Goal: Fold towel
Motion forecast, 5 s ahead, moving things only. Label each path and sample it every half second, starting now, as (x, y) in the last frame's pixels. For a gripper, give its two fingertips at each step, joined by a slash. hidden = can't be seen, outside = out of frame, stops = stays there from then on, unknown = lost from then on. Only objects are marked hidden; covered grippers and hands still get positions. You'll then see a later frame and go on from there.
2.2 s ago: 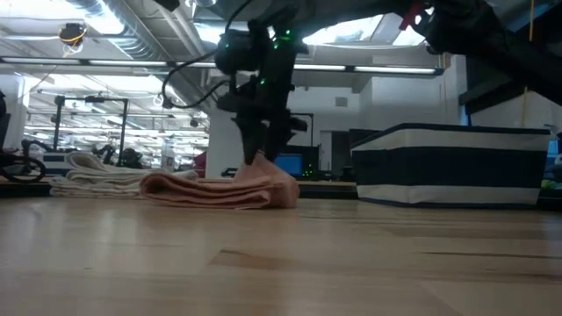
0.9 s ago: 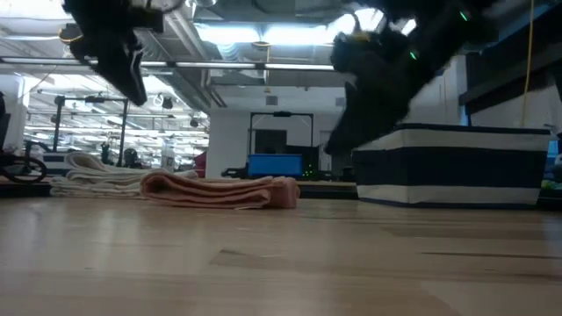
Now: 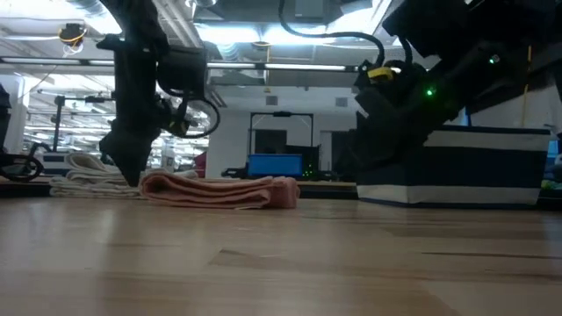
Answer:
robot's left gripper: (143, 167)/(136, 181) (144, 174)/(137, 191) (166, 154)/(160, 168) (154, 147)/(147, 168) (145, 156)/(136, 181) (140, 165)/(131, 190) (141, 166)/(135, 194) (139, 173)/(132, 198) (140, 174)/(133, 199) (142, 177)/(134, 204) (140, 186)/(136, 204)

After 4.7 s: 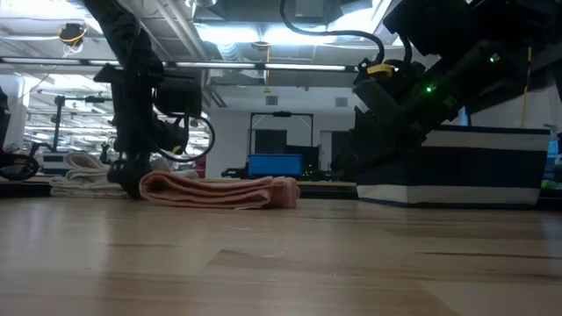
folded pink towel: (220, 190) (220, 190) (220, 190) (220, 190) (224, 191) (234, 192) (243, 194) (240, 194) stops
folded white checked towel: (120, 179) (121, 178) (122, 177) (154, 154) (191, 142) (216, 138) (231, 134) (241, 127) (243, 130) (243, 140) (241, 154)
robot's left gripper: (143, 178)/(136, 203) (141, 192)/(139, 203) (144, 191)/(144, 195) (169, 136)/(169, 138) (211, 108)/(212, 108) (228, 101)/(229, 103) (245, 97)/(246, 99) (250, 88)/(251, 90) (255, 87)/(257, 88) (268, 105)/(274, 106) (281, 79)/(283, 73)
robot's right gripper: (330, 161)/(343, 167) (329, 161)/(343, 167) (329, 161)/(342, 168) (323, 152)/(334, 164) (325, 152)/(336, 165) (324, 151)/(336, 165) (334, 164)/(344, 172) (330, 206)/(336, 203) (321, 202)/(328, 201) (322, 203)/(330, 202) (338, 204)/(342, 203)

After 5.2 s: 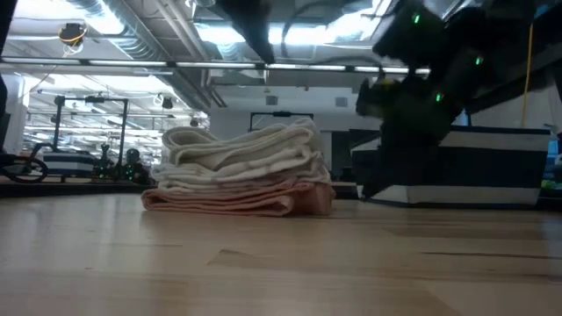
robot's left gripper: (273, 62)/(272, 55) (225, 130)/(222, 130) (208, 172)/(205, 175) (216, 167)/(216, 168) (213, 168)/(214, 168) (216, 157)/(217, 158) (210, 51)/(206, 43) (161, 21)/(160, 20) (143, 60)/(142, 58) (133, 62)/(132, 60) (136, 66)/(134, 65)
robot's right gripper: (361, 194)/(363, 196) (290, 117)/(298, 131) (311, 91)/(311, 113) (297, 171)/(304, 175) (301, 178)/(307, 177) (299, 166)/(304, 168) (322, 28)/(321, 52) (385, 18)/(384, 20) (417, 45)/(416, 46) (436, 54)/(436, 54) (440, 64)/(440, 65)

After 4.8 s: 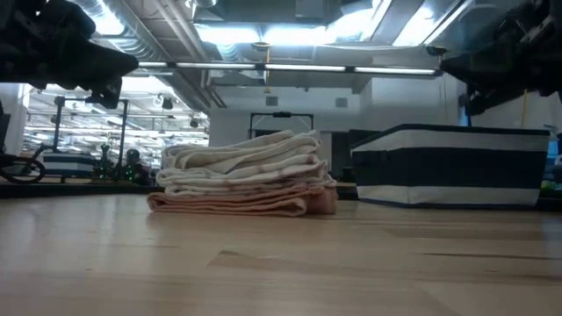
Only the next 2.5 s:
robot's right gripper: (439, 56)/(439, 56) (442, 60)/(442, 60) (453, 74)/(452, 74) stops

